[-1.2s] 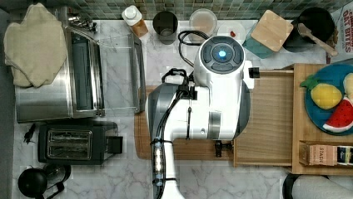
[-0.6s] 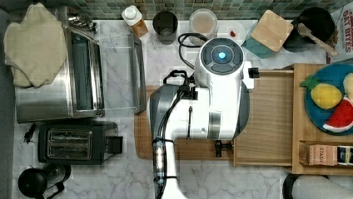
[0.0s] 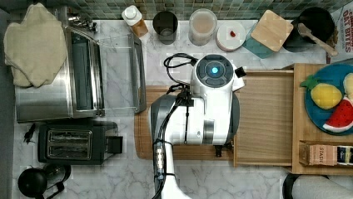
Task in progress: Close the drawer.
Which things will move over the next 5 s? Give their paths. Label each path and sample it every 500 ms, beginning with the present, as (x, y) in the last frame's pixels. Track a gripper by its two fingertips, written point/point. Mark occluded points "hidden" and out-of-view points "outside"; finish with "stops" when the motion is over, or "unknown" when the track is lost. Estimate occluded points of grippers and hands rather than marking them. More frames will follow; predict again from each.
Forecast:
wooden drawer with black handle: (265, 118) (265, 118) (265, 118) (265, 118) (272, 118) (291, 118) (310, 118) (319, 118) stops
gripper: (206, 103)/(201, 101) (201, 106)/(196, 105) (202, 103)/(198, 102) (207, 112)/(202, 112) (216, 114)/(212, 113) (231, 114)/(227, 115) (260, 116)/(256, 117) (275, 118)/(270, 118) stops

